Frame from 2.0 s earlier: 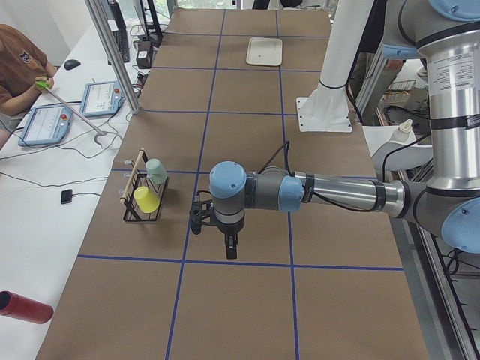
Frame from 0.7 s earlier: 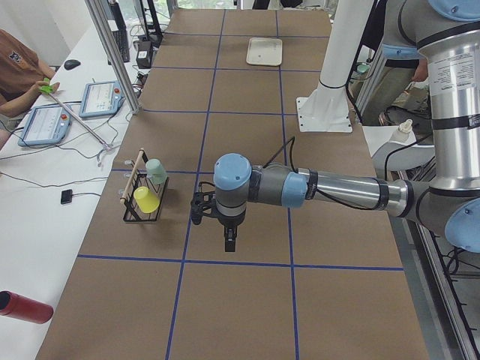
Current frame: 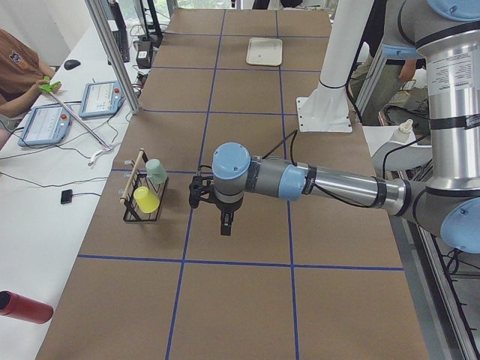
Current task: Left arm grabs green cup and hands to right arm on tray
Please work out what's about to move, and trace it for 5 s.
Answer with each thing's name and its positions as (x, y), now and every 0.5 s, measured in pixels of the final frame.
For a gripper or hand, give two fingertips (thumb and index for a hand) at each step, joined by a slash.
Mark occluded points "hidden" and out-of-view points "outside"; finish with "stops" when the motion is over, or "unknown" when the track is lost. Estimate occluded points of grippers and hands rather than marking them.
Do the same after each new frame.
pale green cup: (156, 171) (156, 171) (156, 171) (156, 171) (156, 171) (156, 171) (156, 171) (156, 171) (156, 170) (156, 169) (161, 152)
hand (standing person's) on the right: (399, 79)/(402, 83) outside outside outside outside outside outside (389, 135)/(396, 139) (395, 132)/(398, 138) (405, 126)/(401, 137) outside
robot's left gripper: (225, 230)/(228, 204) (221, 219)/(226, 194) (202, 187)/(208, 166) (175, 172)/(183, 154) (161, 169)/(169, 153) (154, 173)/(162, 159) (151, 173)/(159, 158) (151, 173)/(158, 161) (149, 174)/(156, 163) (150, 171)/(156, 161) (149, 156)/(155, 146)
robot's right gripper: (233, 8)/(234, 2) (232, 11)/(232, 5) (234, 15)/(233, 10) (236, 17)/(233, 13) (236, 18)/(234, 13) (236, 19)/(234, 14) (237, 20)/(234, 15) stops

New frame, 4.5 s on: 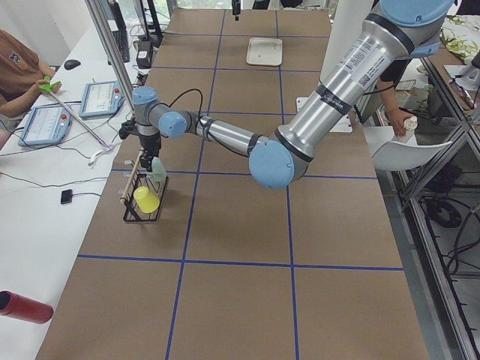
pale green cup: (156, 169) (161, 152) (166, 134) (182, 113) hidden hidden hidden (234, 28) (242, 21) (245, 19) (248, 18)
robot's left gripper: (149, 171)/(156, 161) (149, 156)/(155, 146) (158, 136)/(164, 126) (189, 107)/(189, 95) (207, 86)/(203, 73) (210, 71)/(203, 57) (221, 54)/(212, 41) (237, 39)/(227, 27) (245, 33)/(234, 21) (248, 31)/(237, 20) (251, 32)/(241, 20)
robot's right gripper: (237, 21)/(234, 16) (236, 23)/(234, 18) (233, 26)/(230, 21) (224, 33)/(223, 29) (224, 45)/(226, 43) (230, 43)/(232, 47) (234, 37)/(238, 46) (239, 28)/(244, 43) (244, 23)/(249, 41) (250, 22)/(254, 39) (252, 20)/(255, 35)

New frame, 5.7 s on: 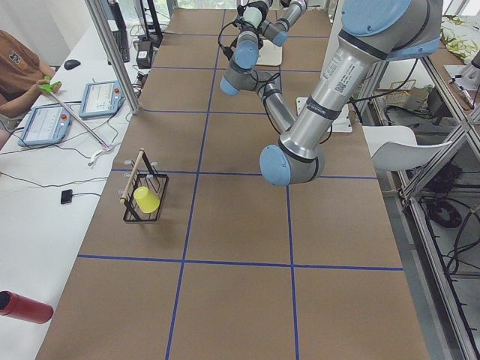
pale green cup: (253, 17) (253, 19) (235, 33) hidden hidden (217, 29) (212, 29) (229, 33) (246, 38) (257, 42) (260, 45)
robot's left gripper: (254, 33)/(242, 19) (253, 33)/(238, 17) (236, 41)/(222, 22) (226, 51)/(214, 33) (225, 57)/(213, 38) (225, 59)/(213, 41) (226, 60)/(213, 42) (225, 66)/(213, 47) stops
robot's right gripper: (253, 28)/(254, 29) (254, 29)/(254, 30) (244, 46)/(244, 47) (232, 49)/(232, 49) (224, 34)/(225, 34) (218, 31)/(218, 31) (214, 29)/(214, 29) (231, 25)/(232, 24) (248, 33)/(248, 33) (257, 39)/(257, 39) (260, 41)/(260, 41)

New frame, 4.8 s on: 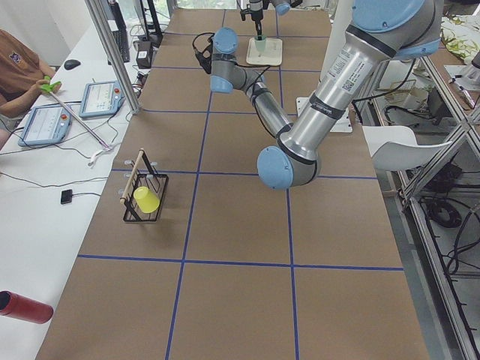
robot's left gripper: (225, 66)/(214, 48) (225, 66)/(214, 48) (224, 66)/(213, 48) (209, 87)/(203, 66) (185, 132)/(188, 112) (182, 195)/(193, 175) (201, 235)/(213, 212) (211, 240)/(221, 216) (214, 238)/(224, 214) (215, 237)/(224, 213) (218, 236)/(226, 212)
robot's right gripper: (260, 40)/(260, 40) (261, 42)/(260, 41) (257, 36)/(256, 31) (241, 26)/(241, 20) (228, 19)/(228, 14) (226, 15)/(226, 9) (227, 11)/(227, 4) stops

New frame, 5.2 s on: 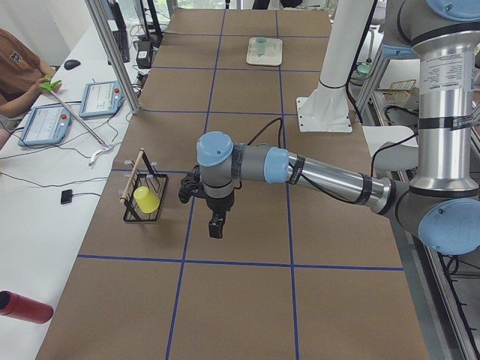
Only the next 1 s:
robot's left gripper: (218, 236)/(226, 212) (217, 231)/(225, 207) (214, 227)/(223, 203)

